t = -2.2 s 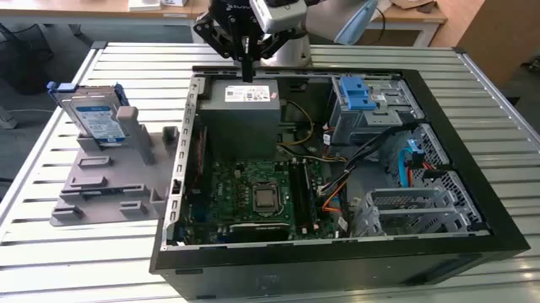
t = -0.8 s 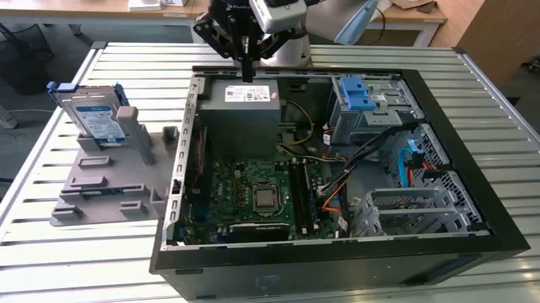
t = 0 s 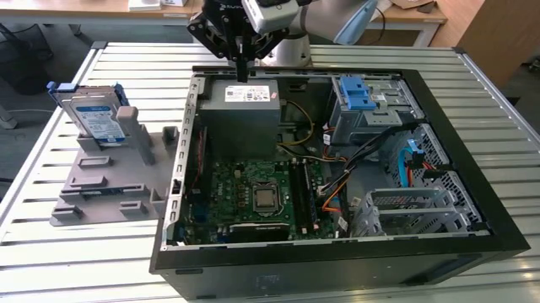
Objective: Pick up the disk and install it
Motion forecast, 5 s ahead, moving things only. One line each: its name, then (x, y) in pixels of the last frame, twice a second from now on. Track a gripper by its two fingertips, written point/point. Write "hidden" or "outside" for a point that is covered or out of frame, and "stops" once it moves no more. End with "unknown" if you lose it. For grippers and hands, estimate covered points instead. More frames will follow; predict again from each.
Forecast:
gripper: (244, 81)/(244, 81) (243, 81)/(243, 81) (241, 81)/(241, 81) (240, 82)/(239, 82) (239, 82)/(238, 82) (237, 82)/(236, 82) (234, 82)/(234, 82) (234, 82)/(233, 82) (233, 82)/(233, 82) (228, 82)/(227, 82) (224, 82)/(224, 82)

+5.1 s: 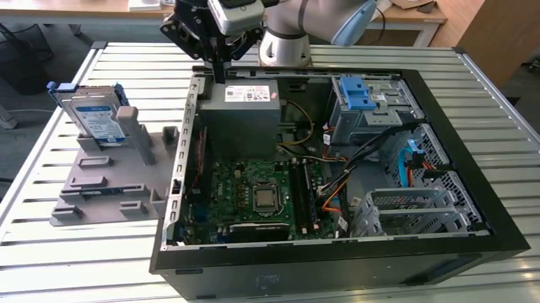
gripper: (223, 82)/(223, 82) (220, 82)/(220, 82) (218, 82)/(218, 82) (216, 83)/(215, 82) (213, 83)/(213, 83) (211, 83)/(210, 83) (209, 83)/(209, 83) stops

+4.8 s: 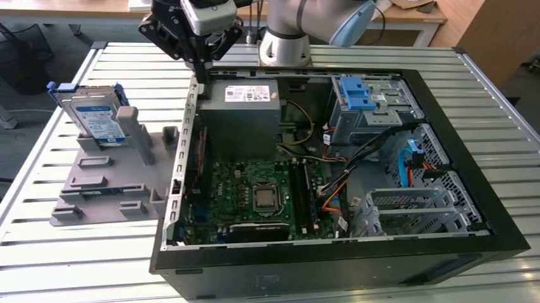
gripper: (206, 83)/(205, 83) (204, 83)/(203, 83) (202, 83)/(202, 83) (200, 83)/(200, 83) (199, 83)/(198, 83) (198, 83)/(197, 83) (197, 81)/(196, 81) (197, 82)/(196, 82) (195, 82)/(195, 82) (191, 82)/(191, 82) (188, 82)/(187, 82)

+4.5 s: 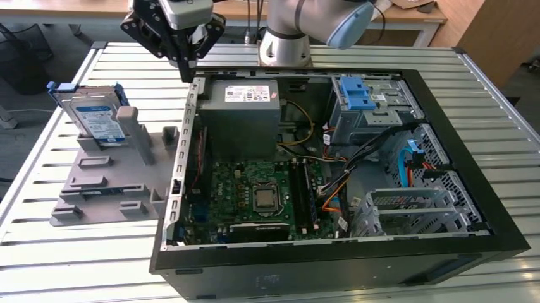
gripper: (191, 82)/(191, 82) (188, 82)/(187, 82) (184, 82)/(184, 82) (181, 82)/(180, 82) (177, 82)/(177, 82) (174, 82)/(174, 82) (171, 82)/(170, 82) (168, 82)/(167, 82) (165, 82)/(164, 82) (161, 82)/(161, 82) (158, 82)/(158, 82)

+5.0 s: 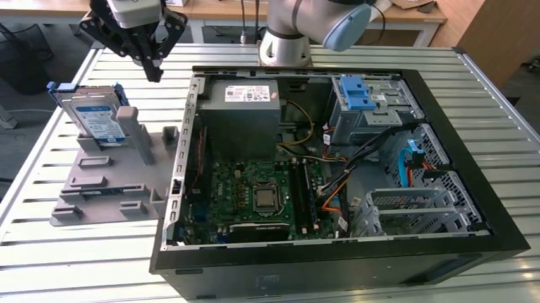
gripper: (158, 82)/(158, 82) (155, 82)/(154, 82) (151, 82)/(151, 82) (147, 82)/(146, 82) (135, 82)/(135, 82) (131, 82)/(131, 82) (130, 82)/(129, 82) (129, 82)/(129, 82) (128, 82)/(127, 82) (126, 81)/(126, 81) (122, 80)/(122, 80)

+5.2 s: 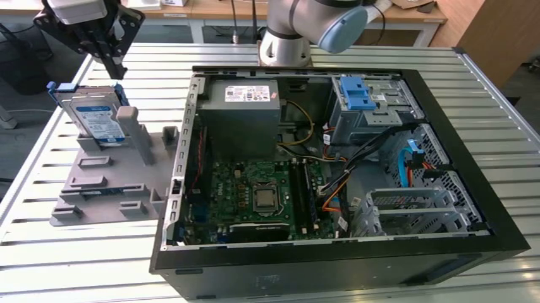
gripper: (121, 80)/(121, 80) (120, 78)/(120, 78) (119, 76)/(118, 76) (116, 76)/(115, 76) (114, 75)/(114, 75) (113, 75)/(113, 75) (112, 74)/(111, 74) (109, 74)/(108, 74) (106, 73)/(105, 73) stops

